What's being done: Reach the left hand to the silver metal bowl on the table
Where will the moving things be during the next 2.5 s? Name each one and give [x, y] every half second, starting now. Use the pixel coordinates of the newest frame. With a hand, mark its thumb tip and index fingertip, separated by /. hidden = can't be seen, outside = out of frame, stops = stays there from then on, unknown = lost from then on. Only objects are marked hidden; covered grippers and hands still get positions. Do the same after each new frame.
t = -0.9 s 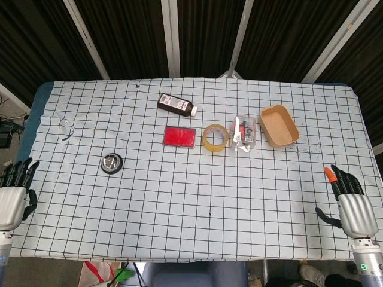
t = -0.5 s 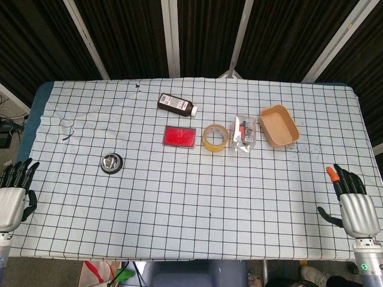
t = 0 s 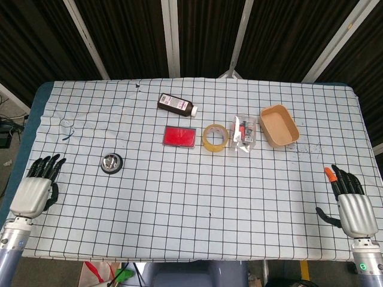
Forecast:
left robot hand: [54, 184]/[65, 160] [90, 165]/[100, 144] [108, 164]/[118, 146] [113, 167]/[123, 150] stops
right robot hand: [317, 208]/[326, 169] [318, 208]/[329, 168] [321, 207]/[333, 167] stops

